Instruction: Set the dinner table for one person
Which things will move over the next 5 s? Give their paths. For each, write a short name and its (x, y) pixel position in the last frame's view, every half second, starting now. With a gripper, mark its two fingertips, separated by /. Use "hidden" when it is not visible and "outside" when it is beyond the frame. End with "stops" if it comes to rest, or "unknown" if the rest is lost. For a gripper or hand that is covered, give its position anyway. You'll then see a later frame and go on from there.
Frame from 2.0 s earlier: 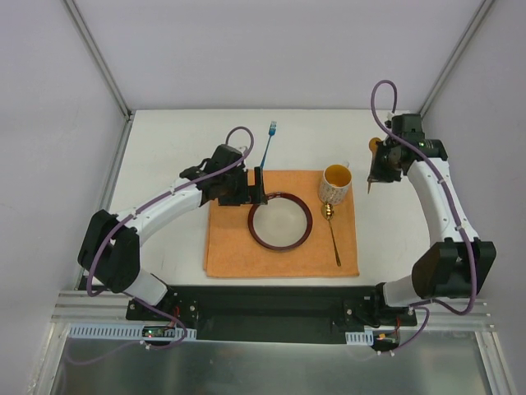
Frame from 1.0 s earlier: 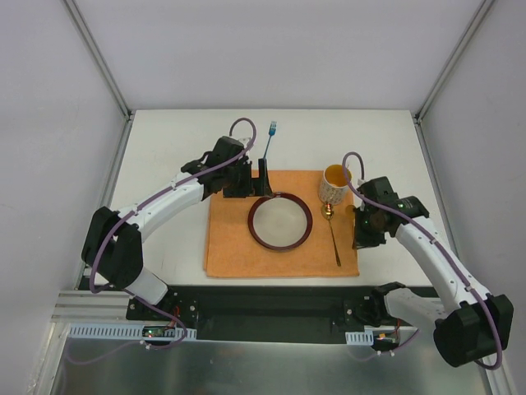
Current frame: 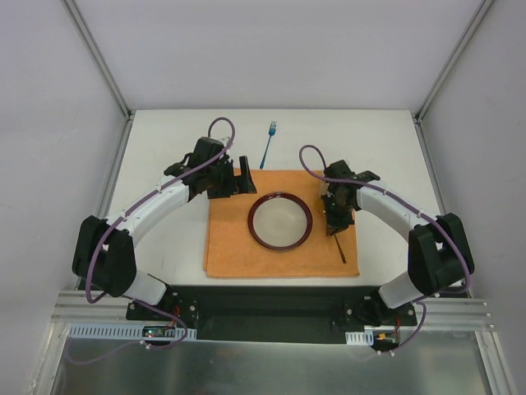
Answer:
robot's left gripper: (230, 194)/(255, 190) (232, 197)/(257, 191) (230, 199)/(256, 193) (229, 201)/(254, 195) (228, 202)/(253, 197) (226, 206)/(251, 201) (225, 204)/(251, 201) stops
robot's right gripper: (328, 233)/(330, 233) (325, 233)/(335, 233) (316, 230)/(323, 229) (310, 221)/(320, 219) (310, 224)/(321, 222) (315, 222)/(325, 222) (317, 226)/(326, 225) (319, 227)/(323, 227) (323, 226)/(323, 226) (331, 222)/(331, 222) (336, 231)/(336, 231)

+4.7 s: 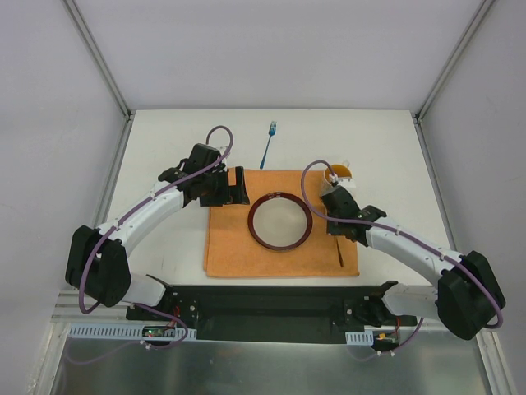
robot's left gripper: (222, 203)/(249, 201) (221, 204)/(248, 202) (220, 201)/(247, 200) (219, 122)/(250, 122) (227, 128)/(253, 129) (256, 142)/(277, 145) (247, 153)/(268, 160) (259, 155)/(279, 161) (262, 157)/(283, 162) (276, 164)/(294, 166) (268, 155)/(287, 153)
robot's right gripper: (334, 226)/(334, 226) (335, 233)/(335, 233) (326, 232)/(339, 232) (325, 198)/(339, 199) (335, 211)/(350, 211) (338, 220)/(353, 220) stops

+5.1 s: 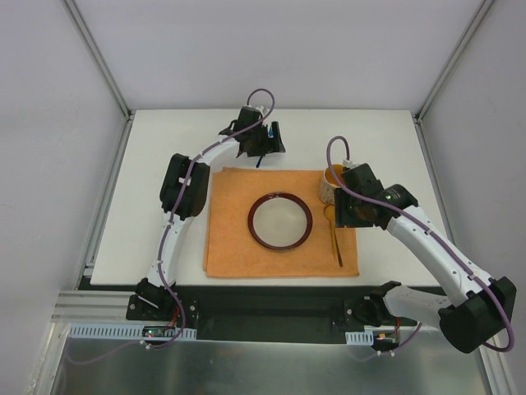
robot's left gripper: (265, 153)/(284, 150) (262, 151)/(281, 146) (270, 152)/(290, 150) (252, 140)/(274, 145) (243, 151)/(265, 156) (246, 156)/(267, 161) (254, 159)/(260, 161) (256, 160)/(257, 160) (255, 156)/(258, 156) (258, 144)/(267, 146) (255, 150)/(270, 154)

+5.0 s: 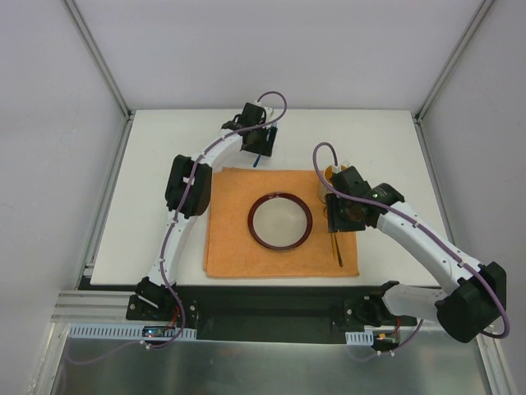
robot's left gripper: (255, 150)/(271, 154) (258, 155)/(261, 156) (258, 156)/(259, 156) (262, 149)/(263, 149) (259, 140)/(268, 143) (266, 154)/(277, 158) (270, 153)/(281, 157) (267, 151)/(281, 153) (250, 145)/(262, 142) (253, 150)/(266, 149) (249, 156)/(262, 157)

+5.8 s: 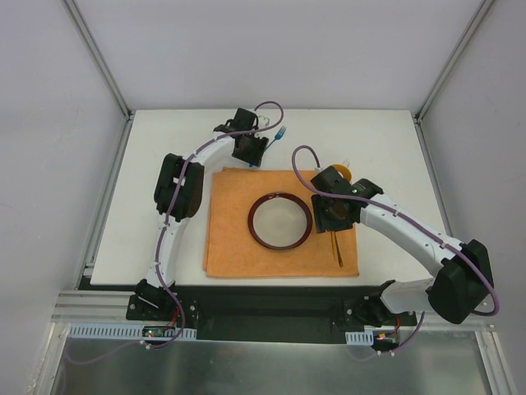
robot's left gripper: (247, 161)/(259, 166) (244, 164)/(255, 168) (248, 167)/(248, 167) (240, 166)/(241, 166) (235, 161)/(239, 162) (277, 155)/(286, 159) (267, 155)/(283, 161) (264, 155)/(280, 161) (263, 150)/(279, 158) (261, 137)/(280, 145) (262, 143)/(280, 149)

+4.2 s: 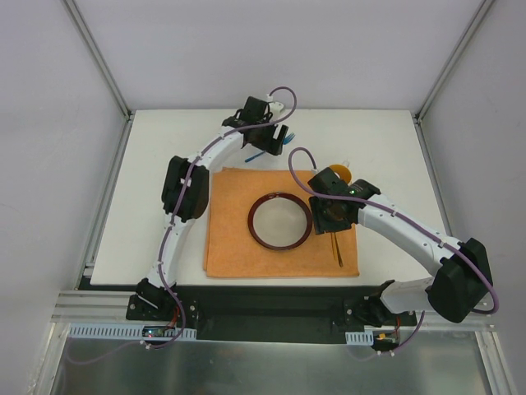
robot's left gripper: (264, 144)/(281, 152) (260, 139)/(278, 146) (264, 145)/(282, 150) (266, 151)/(283, 155) (264, 150)/(281, 155) (263, 148)/(280, 154) (262, 148)/(279, 153) (260, 147)/(278, 152) (262, 152)/(279, 155) (263, 154)/(280, 156) (258, 156)/(275, 158)

